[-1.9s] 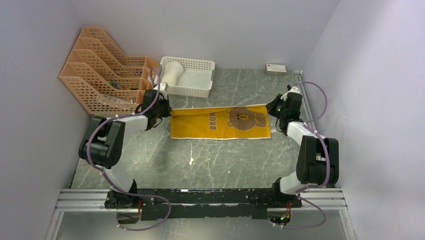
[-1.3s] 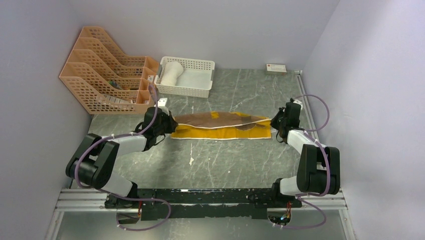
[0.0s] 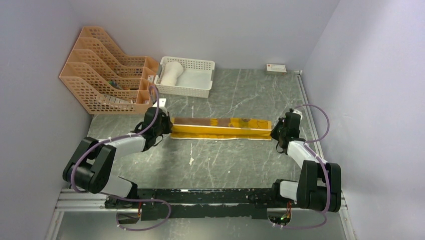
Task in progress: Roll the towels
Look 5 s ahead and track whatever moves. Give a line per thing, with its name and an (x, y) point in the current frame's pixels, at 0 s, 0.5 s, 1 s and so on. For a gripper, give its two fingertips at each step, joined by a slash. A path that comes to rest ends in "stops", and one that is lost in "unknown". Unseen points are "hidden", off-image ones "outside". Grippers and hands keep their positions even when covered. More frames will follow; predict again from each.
yellow and brown bear towel: (221, 129) (221, 130) (221, 131) (221, 131) (212, 131) (195, 130) (186, 129) (195, 129) (203, 129) stops
robot's left gripper: (171, 123)/(171, 123) (159, 121)/(175, 120) (164, 128)/(176, 125) (176, 128)/(183, 126) (172, 132)/(172, 132) (148, 119)/(148, 119) (139, 119)/(139, 119) (188, 118)/(188, 118) (214, 123)/(214, 123) (213, 130)/(223, 131) (203, 112)/(217, 111)
robot's right gripper: (273, 131)/(274, 132) (275, 125)/(284, 130) (270, 119)/(279, 125) (270, 117)/(278, 122) (268, 117)/(277, 122) (265, 118)/(274, 123) (263, 119)/(271, 125) (262, 121)/(270, 127) (260, 123)/(269, 128) (259, 124)/(268, 129) (251, 119)/(260, 122)

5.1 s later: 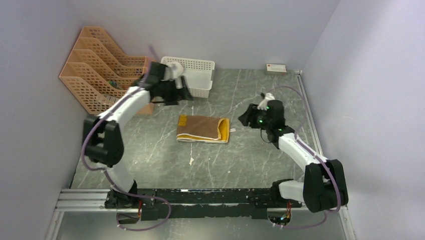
yellow and brown bear towel: (203, 129) (203, 129) (204, 129) (210, 127) (212, 125) (212, 122) (212, 120) (212, 120) (208, 123) (203, 129) (204, 130)
robot's left gripper: (181, 104)/(195, 100) (169, 128)/(180, 123) (184, 129)/(186, 128) (196, 149)/(202, 143) (192, 142)/(205, 132) (167, 130)/(179, 120) (173, 132)/(184, 124) (178, 134)/(188, 125) (174, 128)/(186, 123) (175, 141)/(186, 134) (183, 149)/(195, 144)
robot's right gripper: (240, 118)/(248, 118) (206, 121)/(209, 121) (218, 131)/(220, 131) (215, 116)/(219, 115) (213, 106)/(220, 101) (204, 144)/(216, 128) (211, 150)/(216, 135) (210, 140)/(211, 138) (198, 134)/(199, 133) (198, 144)/(198, 144) (198, 141)/(198, 141)

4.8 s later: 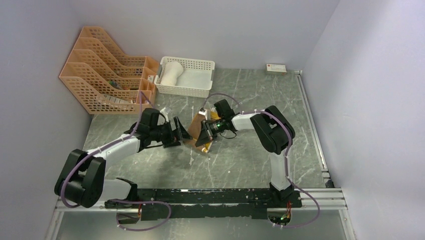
yellow and brown bear towel: (203, 131) (204, 129) (206, 127) (208, 125) (209, 122) (209, 121) (210, 120) (210, 119) (201, 129) stops
robot's left gripper: (181, 143)/(191, 138) (185, 148)/(195, 141) (189, 143)/(195, 138) (191, 138)/(196, 134) (195, 135)/(200, 131) (195, 135)/(200, 131) (196, 135)/(201, 131) (194, 134)/(200, 130) (173, 122)/(182, 116) (171, 135)/(180, 131) (175, 137)/(184, 132)
robot's right gripper: (196, 145)/(197, 145) (199, 142)/(199, 142) (199, 142)/(199, 142) (193, 134)/(205, 126) (202, 152)/(210, 133) (202, 145)/(208, 133) (201, 142)/(205, 132) (203, 135)/(204, 134) (196, 143)/(197, 142) (199, 133)/(199, 133) (195, 135)/(195, 135)

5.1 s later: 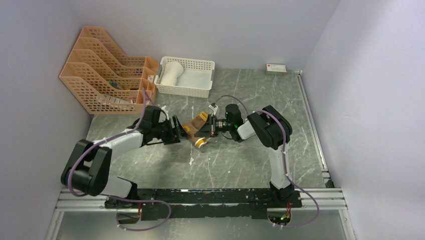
robot's left gripper: (180, 140)/(189, 136) (185, 135)/(194, 131) (190, 133)/(196, 130) (188, 132)/(194, 129) (189, 131)/(195, 128) (189, 130)/(195, 127) (186, 130)/(194, 124) (176, 115)/(186, 110) (190, 134)/(200, 129) (191, 131)/(200, 123) (192, 131)/(200, 124)
robot's right gripper: (195, 135)/(195, 135) (196, 137)/(196, 137) (195, 137)/(198, 137) (200, 142)/(214, 128) (190, 144)/(202, 129) (190, 143)/(201, 132) (194, 137)/(198, 134) (197, 134)/(199, 133) (198, 133)/(200, 134) (197, 135)/(199, 135) (193, 136)/(196, 136)

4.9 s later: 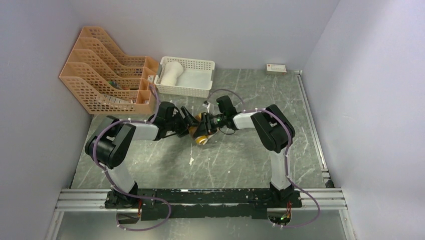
robot's left gripper: (192, 131)/(201, 123) (191, 129)/(198, 125) (188, 126)/(195, 121) (188, 125)/(195, 121) (189, 124)/(196, 119) (187, 123)/(197, 117) (173, 125)/(185, 117) (174, 125)/(185, 117) (166, 132)/(177, 124) (172, 129)/(183, 121) (181, 129)/(189, 120)
robot's right gripper: (194, 136)/(196, 136) (188, 133)/(200, 129) (193, 144)/(207, 131) (182, 131)/(198, 121) (190, 131)/(201, 125) (192, 129)/(194, 128) (196, 126)/(197, 126) (193, 133)/(195, 133) (200, 141)/(201, 140) stops

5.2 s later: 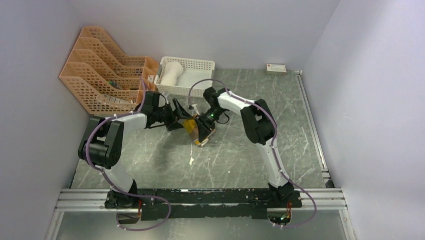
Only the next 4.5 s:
robot's left gripper: (183, 126)/(192, 118) (186, 128)/(195, 124) (185, 132)/(190, 130) (186, 154)/(191, 147) (186, 150)/(190, 143) (181, 153)/(185, 147) (181, 153)/(185, 147) (182, 153)/(185, 147) (179, 153)/(183, 147) (164, 121)/(169, 114)
robot's right gripper: (200, 141)/(201, 140) (200, 141)/(202, 139) (205, 129)/(213, 120) (206, 128)/(213, 113) (200, 154)/(203, 140) (195, 147)/(197, 139) (199, 142)/(203, 132) (197, 145)/(200, 138) (197, 145)/(198, 145) (207, 133)/(207, 132)

